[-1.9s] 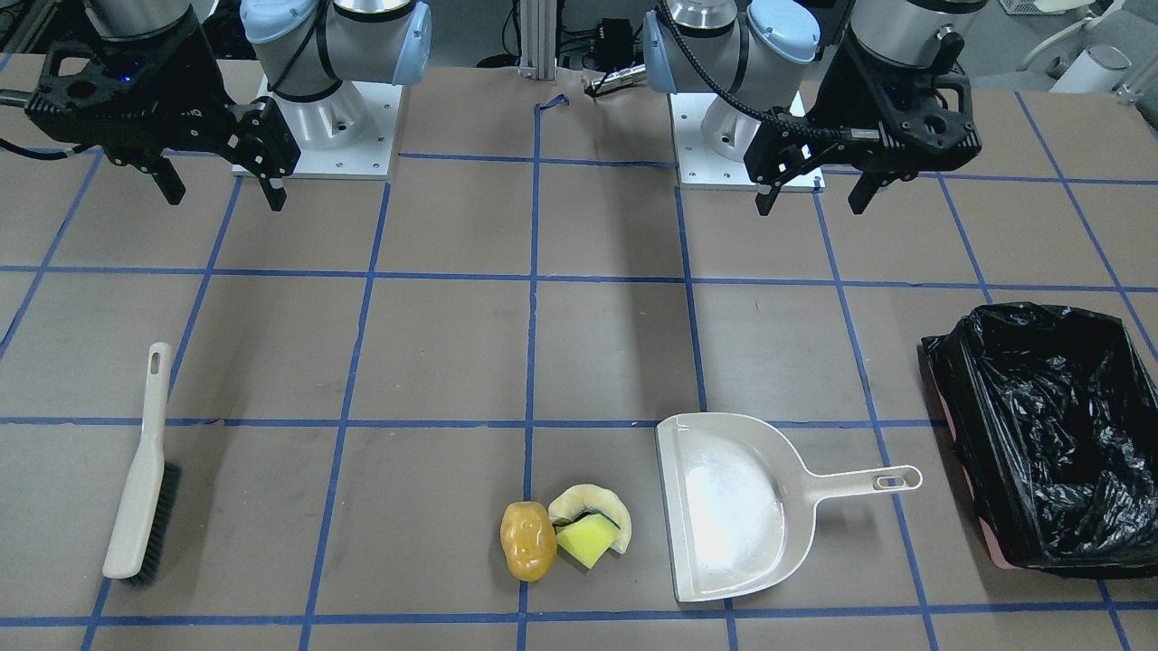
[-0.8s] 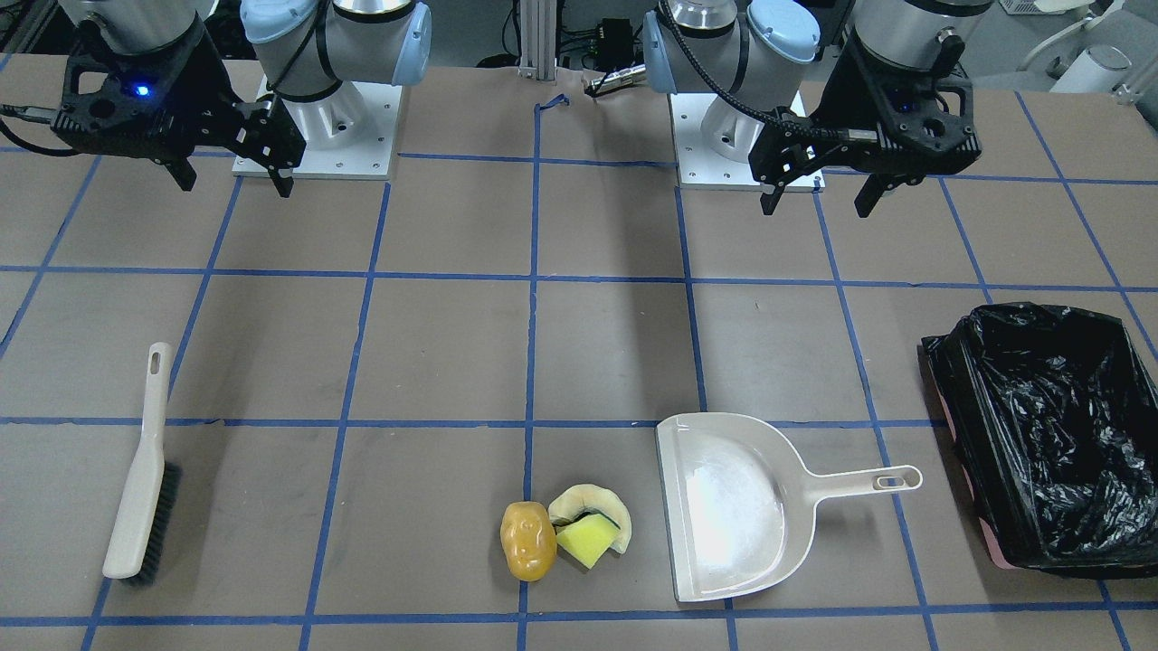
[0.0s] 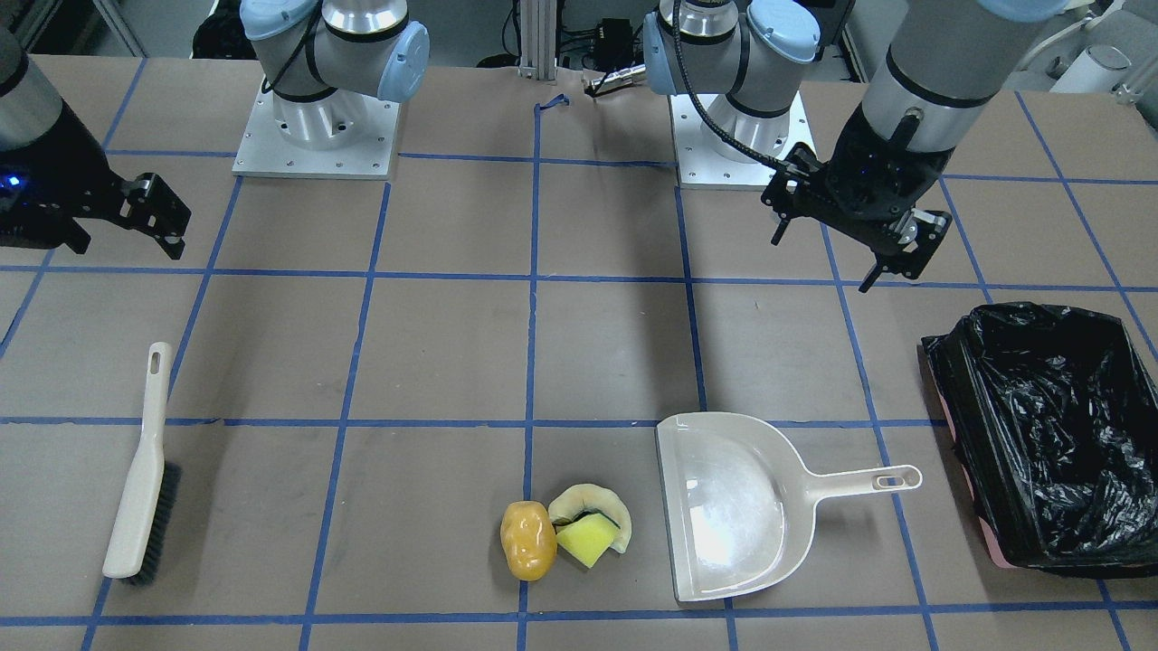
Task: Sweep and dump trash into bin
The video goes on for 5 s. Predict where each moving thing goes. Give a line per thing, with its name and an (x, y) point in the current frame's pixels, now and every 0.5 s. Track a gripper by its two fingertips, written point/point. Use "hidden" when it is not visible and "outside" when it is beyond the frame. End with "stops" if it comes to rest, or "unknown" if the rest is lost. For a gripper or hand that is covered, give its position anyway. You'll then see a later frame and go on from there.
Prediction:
white hand brush: (143, 476) (143, 476) (143, 476) (143, 476) (143, 476) (142, 477) (137, 481) (130, 491) (172, 501) (262, 509) (340, 508)
robot's left gripper: (857, 284)/(778, 241) (865, 349)/(822, 281) (904, 441)/(879, 367) (893, 536)/(867, 461) (893, 542)/(868, 474) (876, 517)/(850, 446) (886, 512)/(860, 442) (880, 515)/(855, 449) (870, 499)/(860, 470) stops
robot's right gripper: (180, 255)/(92, 249) (173, 323)/(92, 322) (179, 365)/(106, 364) (192, 381)/(127, 380) (198, 382)/(142, 381) (192, 383)/(153, 383) (180, 386)/(160, 385) (170, 394)/(150, 394) (202, 402)/(182, 402) (295, 407)/(274, 406) (405, 404)/(385, 404)

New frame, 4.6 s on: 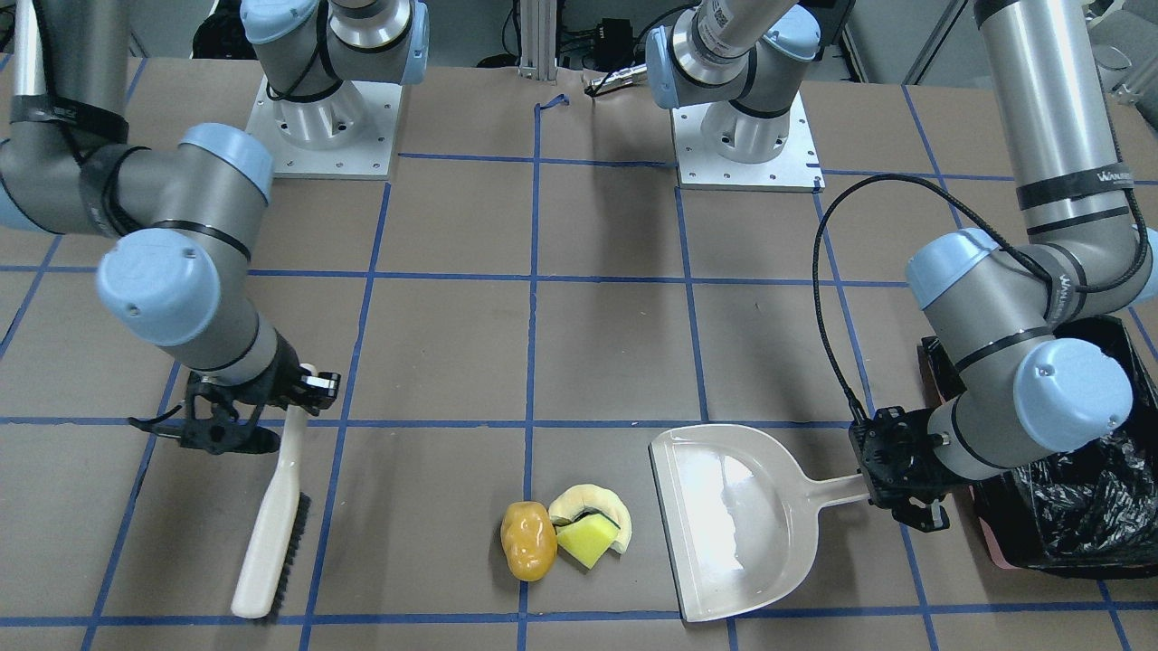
white hand brush: (275, 510) (351, 507) (427, 505) (485, 501) (540, 497) (596, 490) (652, 483) (676, 472) (682, 458) (687, 443) (542, 462)
white dustpan: (747, 515) (746, 515) (746, 515) (742, 514) (740, 514) (740, 514) (740, 514) (740, 513) (741, 513) (742, 512) (775, 515)
orange-brown potato: (528, 541) (528, 541) (528, 541) (545, 544) (575, 553) (618, 569) (662, 585) (684, 589) (692, 586) (701, 583) (745, 591)
yellow sponge piece: (586, 539) (586, 539) (586, 539) (603, 538) (628, 536) (659, 533) (690, 531) (713, 533) (730, 537) (747, 542) (787, 547)
pale curved peel: (593, 510) (593, 510) (593, 510) (608, 508) (630, 506) (659, 504) (688, 502) (708, 503) (724, 506) (740, 509) (774, 513)
robot's right gripper: (311, 407)/(291, 406) (417, 403)/(397, 403) (467, 402)/(448, 401) (513, 397)/(494, 395) (574, 403)/(555, 399) (635, 399)/(616, 395) (685, 389)/(666, 386) (736, 384)/(717, 380) (764, 354)/(744, 351) (736, 347)/(716, 342) (625, 378)/(605, 372)

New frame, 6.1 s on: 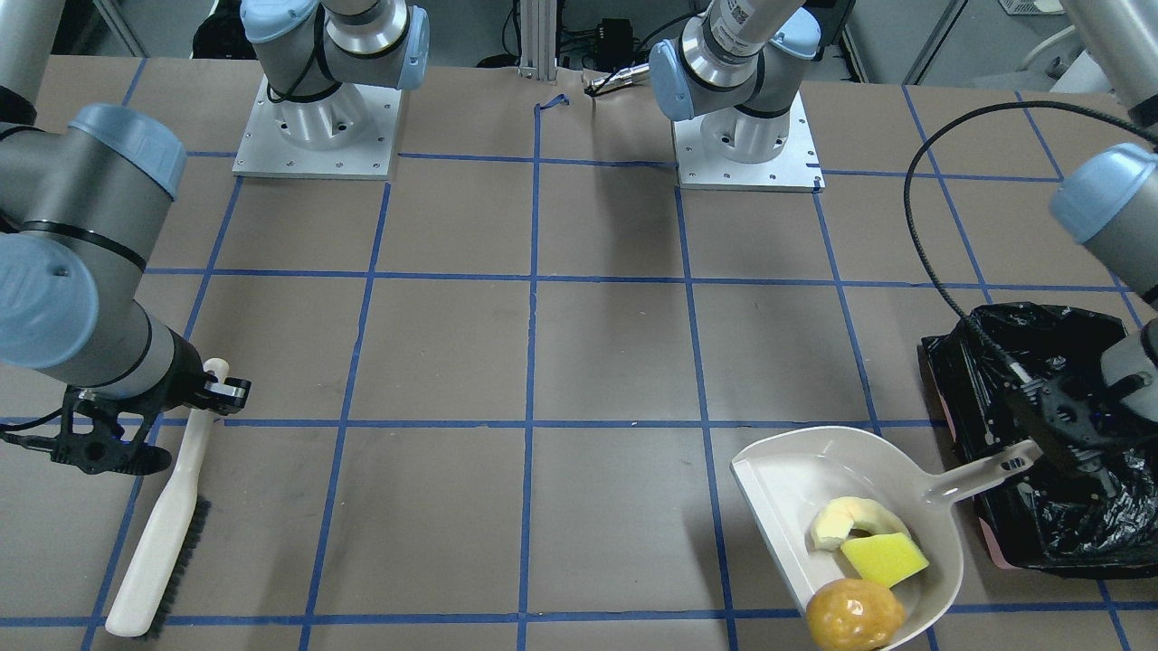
white hand brush: (168, 515) (158, 504) (148, 493) (138, 482) (141, 478) stops
white dustpan: (859, 524) (941, 488) (1022, 451) (1103, 414) (1117, 391) (1129, 380) (1140, 375) (1150, 371) (1155, 371) stops
orange-brown potato: (854, 615) (949, 564) (1044, 513) (1139, 462) (1140, 428) (1141, 412) (1138, 406) (1133, 403) (1110, 405) (1070, 412) (1031, 420)
yellow sponge piece: (885, 559) (974, 514) (1063, 470) (1152, 425) (1156, 392) hidden hidden hidden hidden hidden (1127, 401)
pale curved peel: (856, 521) (944, 480) (1033, 439) (1121, 398) (1132, 376) (1142, 368) (1147, 366) (1150, 364) (1142, 365) (1126, 367) (1110, 370)
robot's left gripper: (989, 489)/(971, 463) (1084, 454)/(1061, 427) outside outside outside outside outside outside outside outside outside
robot's right gripper: (234, 407)/(211, 403) (192, 403)/(170, 400) (183, 397)/(162, 395) (183, 387)/(162, 385) (184, 385)/(164, 385) (181, 388)/(160, 388) (183, 389)/(162, 389) (187, 389)/(161, 389) (193, 390)/(136, 389) (167, 369)/(85, 366) (120, 307)/(22, 299)

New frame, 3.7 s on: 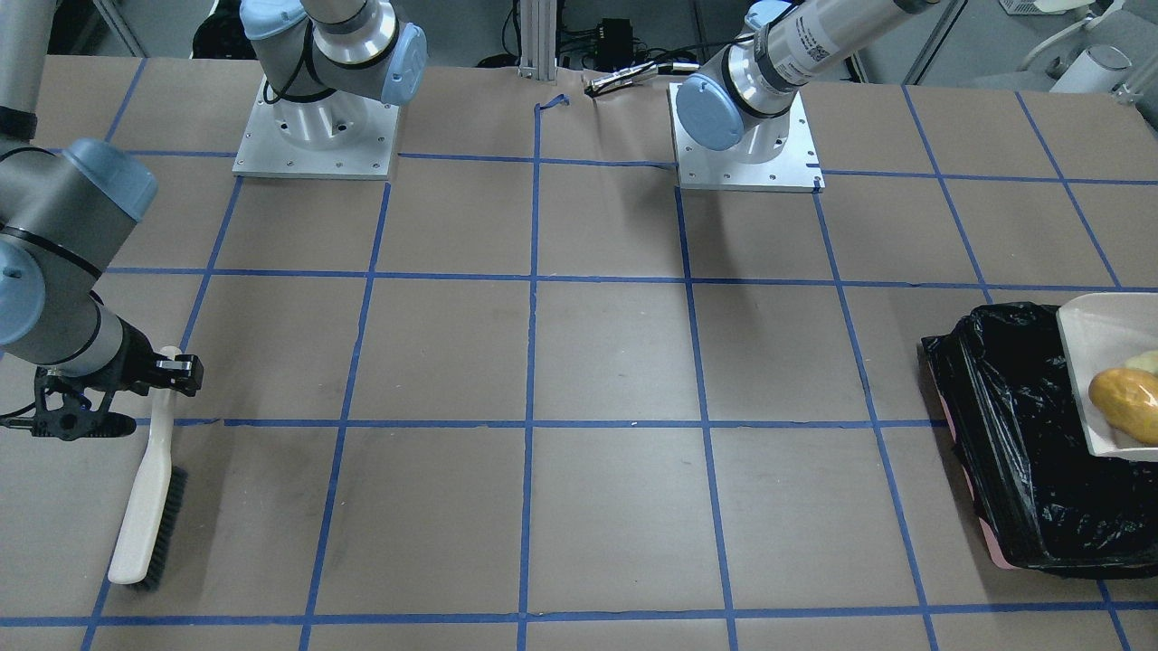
white dustpan: (1154, 369) (1155, 373) (1156, 378) (1156, 382) (1156, 384) (1124, 396) (1068, 416) (981, 446) (886, 473) (775, 507) (753, 515)
orange-brown potato: (1131, 401) (1091, 409) (1051, 416) (1021, 423) (1024, 431) hidden hidden hidden (1026, 434) hidden hidden
yellow sponge piece: hidden hidden hidden (1112, 400) (1047, 396) hidden hidden hidden (1019, 394) (1019, 394) hidden
pale curved peel: (1151, 363) (1134, 366) (1118, 369) (1094, 369) (1041, 363) hidden hidden hidden (1019, 360) hidden hidden
robot's left gripper: outside outside outside outside outside outside outside (1153, 490)/(1145, 461) (1001, 509)/(994, 480) (889, 519)/(883, 491) (869, 521)/(863, 494)
robot's right gripper: (190, 390)/(157, 390) (188, 385)/(115, 383) (143, 341)/(53, 335) (117, 296)/(14, 288) (174, 294)/(70, 293) (261, 255)/(164, 267) (307, 220)/(218, 236) (318, 216)/(231, 234) (328, 217)/(241, 234) stops

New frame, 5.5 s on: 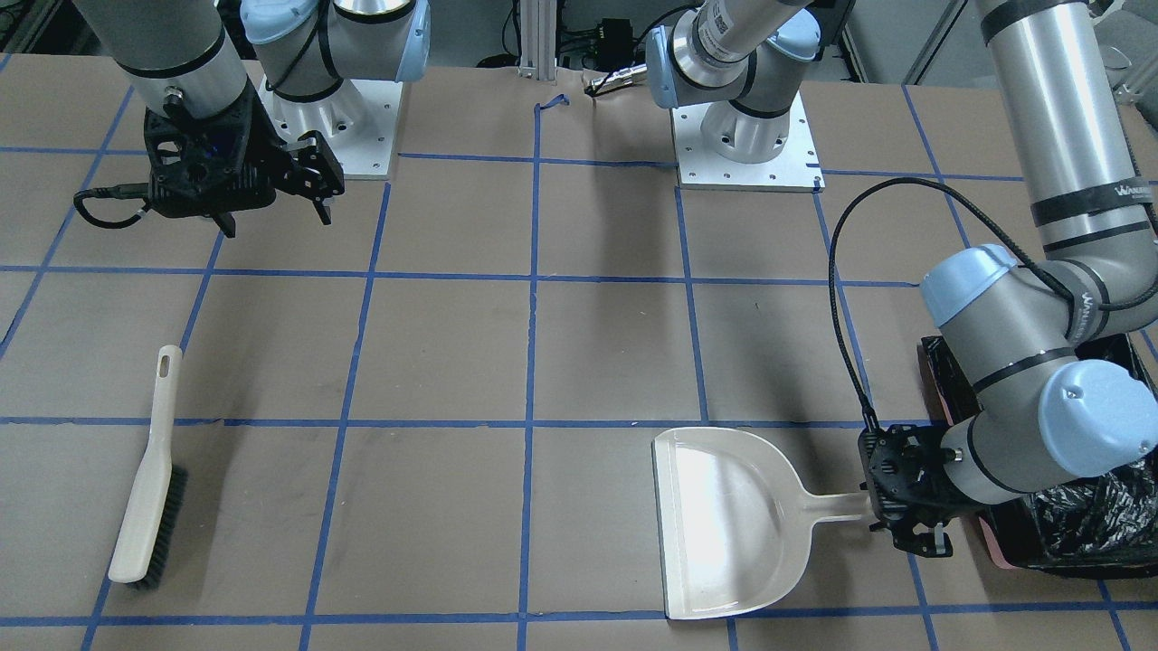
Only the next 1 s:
robot's left gripper: (883, 531)/(872, 486) (921, 505)/(903, 456) (880, 451)/(840, 406)

